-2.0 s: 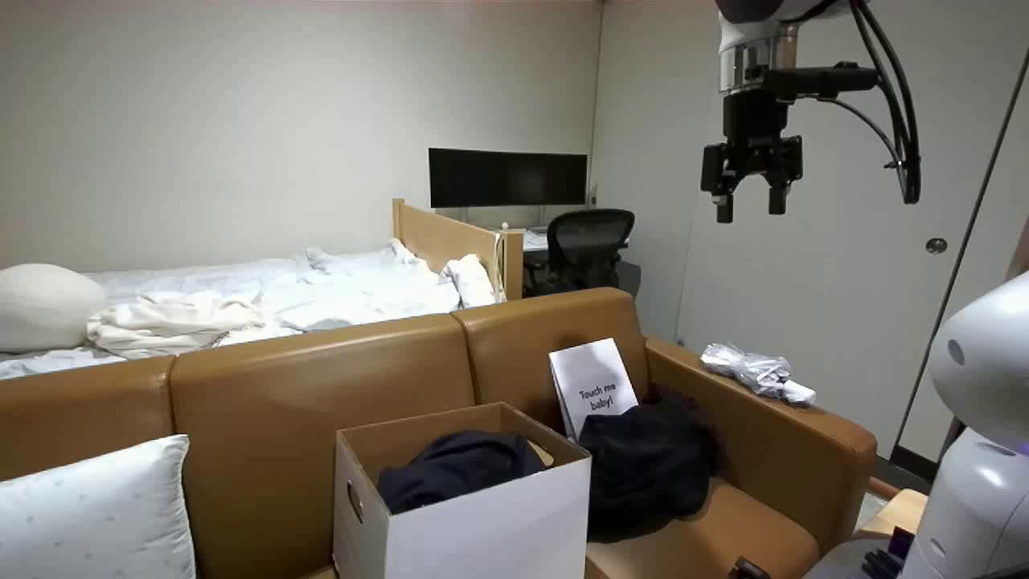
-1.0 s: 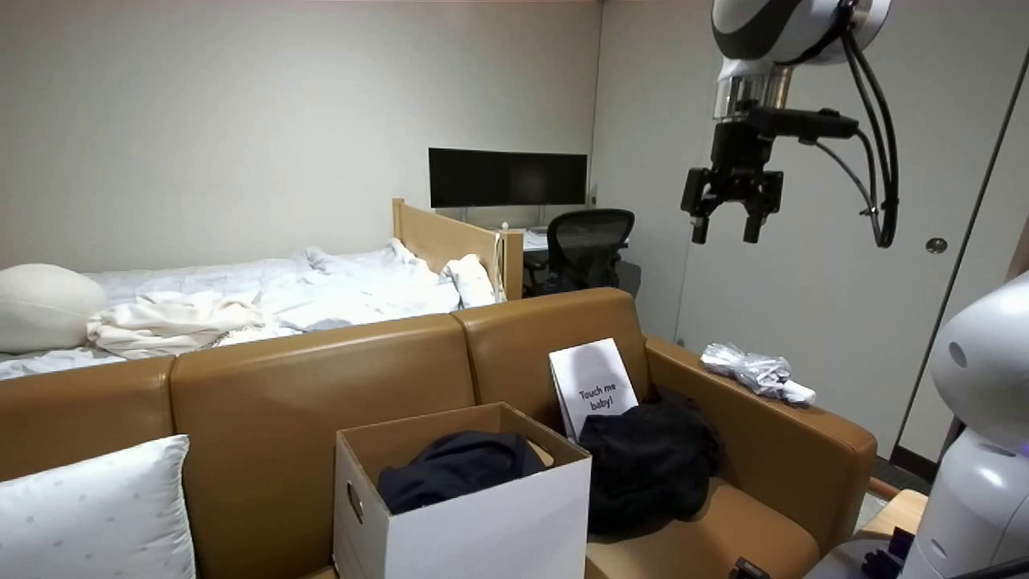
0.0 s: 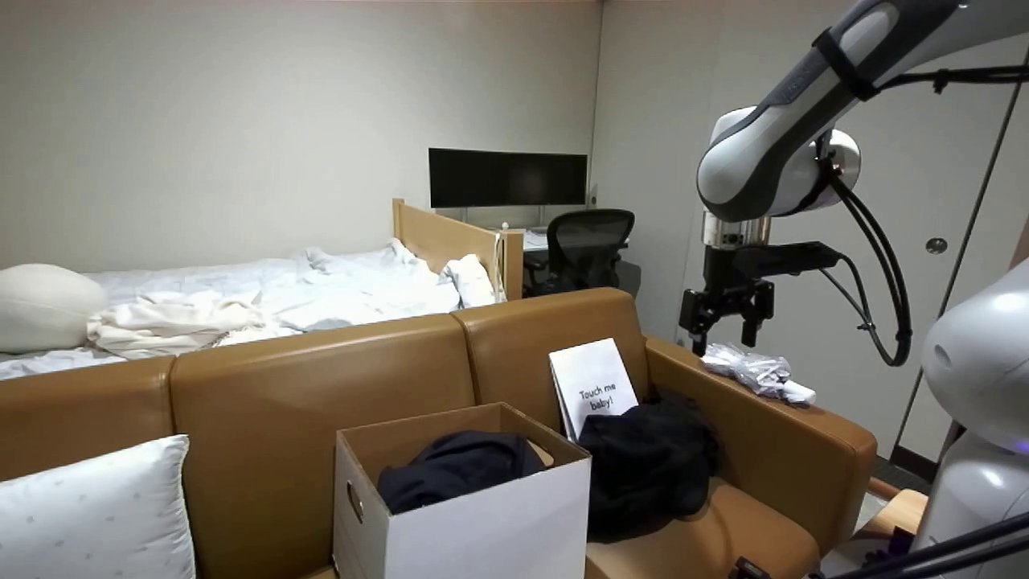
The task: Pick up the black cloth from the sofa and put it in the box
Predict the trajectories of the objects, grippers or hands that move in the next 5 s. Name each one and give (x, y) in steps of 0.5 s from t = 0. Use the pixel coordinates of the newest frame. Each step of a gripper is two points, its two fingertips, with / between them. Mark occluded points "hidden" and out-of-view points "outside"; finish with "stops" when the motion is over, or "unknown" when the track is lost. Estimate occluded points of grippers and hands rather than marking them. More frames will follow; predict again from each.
gripper: (747, 345)/(701, 354) (655, 292)/(613, 295) (622, 311)/(588, 320) (638, 345)/(607, 358) (657, 379)/(628, 398) (647, 427)/(612, 437) (649, 439)/(613, 441) (662, 459)/(626, 462) (658, 464)/(638, 466) (651, 467)/(648, 467) (646, 462)/(646, 462)

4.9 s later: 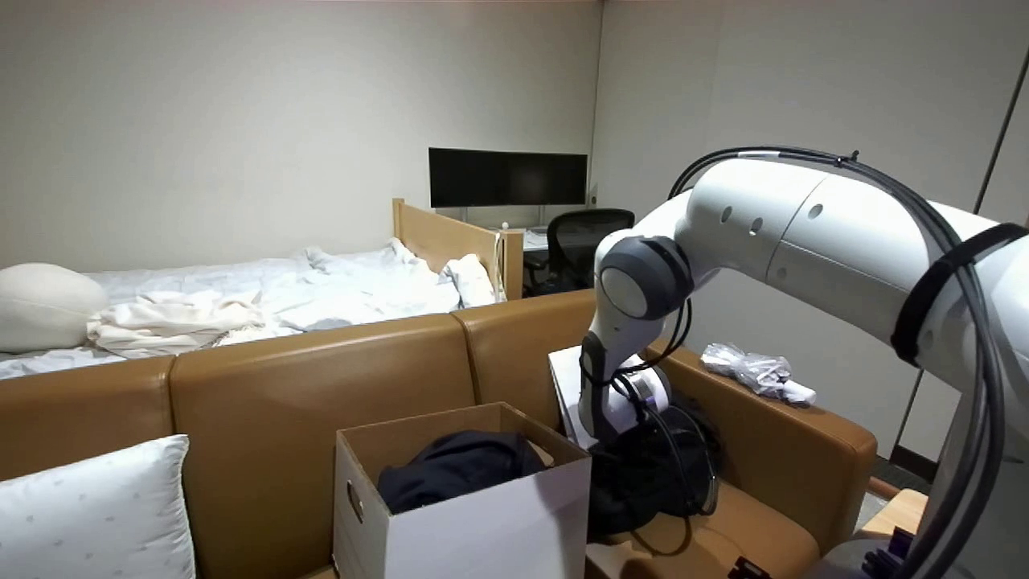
black cloth: (646, 462) (635, 440) (610, 406) (587, 372) (569, 341) (532, 286) (500, 214) (477, 160) (518, 154) (514, 159) (458, 175)
gripper: (648, 464)/(647, 464) (619, 412)/(619, 413) (577, 325)/(577, 325) (563, 226)/(562, 226) (562, 206)/(562, 206) (510, 134)/(510, 134) (496, 57)/(496, 57) outside outside outside outside

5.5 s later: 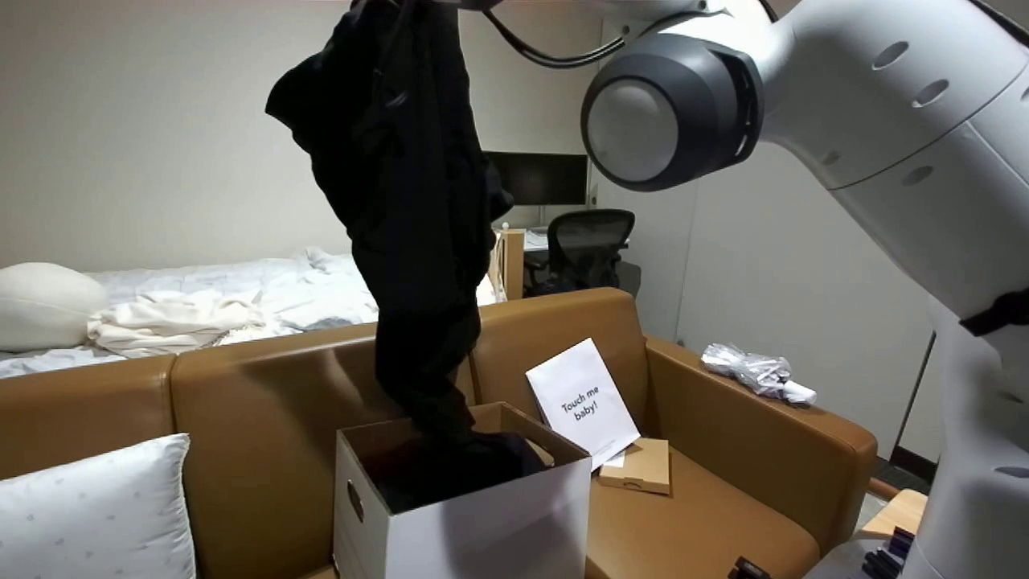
black cloth: (405, 190) (458, 214) (469, 269) (461, 319) (454, 364) (452, 390) (454, 414) (459, 434) (461, 445) stops
gripper: outside outside (468, 76)/(468, 76) (479, 153)/(479, 153) (471, 217)/(470, 217) (467, 235)/(467, 235) (488, 300)/(487, 300) (523, 333)/(523, 333) (550, 374)/(550, 374) (494, 422)/(494, 422) (482, 410)/(482, 410)

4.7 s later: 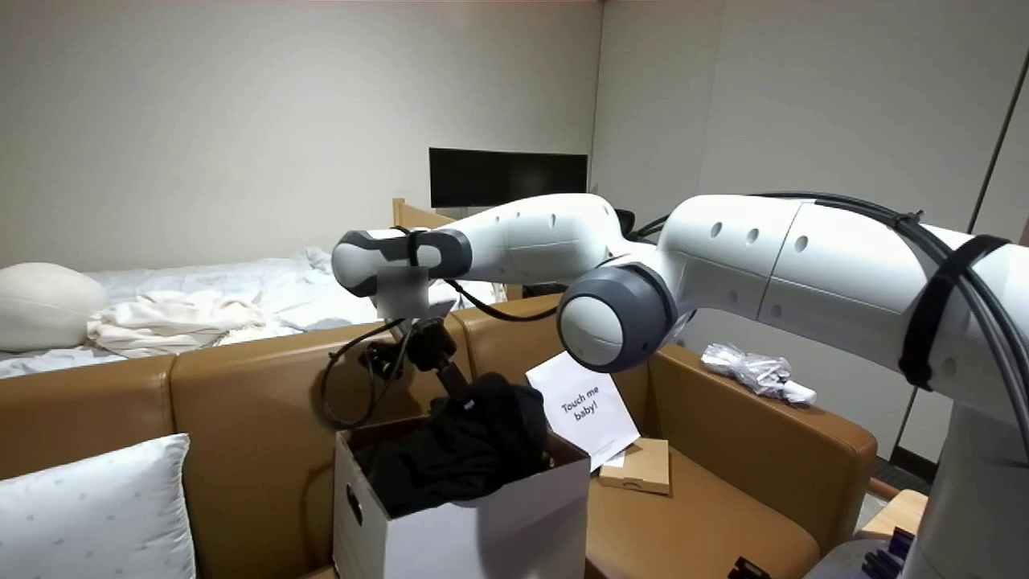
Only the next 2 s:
gripper: (483, 422)/(483, 422) (478, 405)/(478, 405) (461, 347)/(461, 344) (479, 218)/(469, 212) (500, 177)/(489, 167)

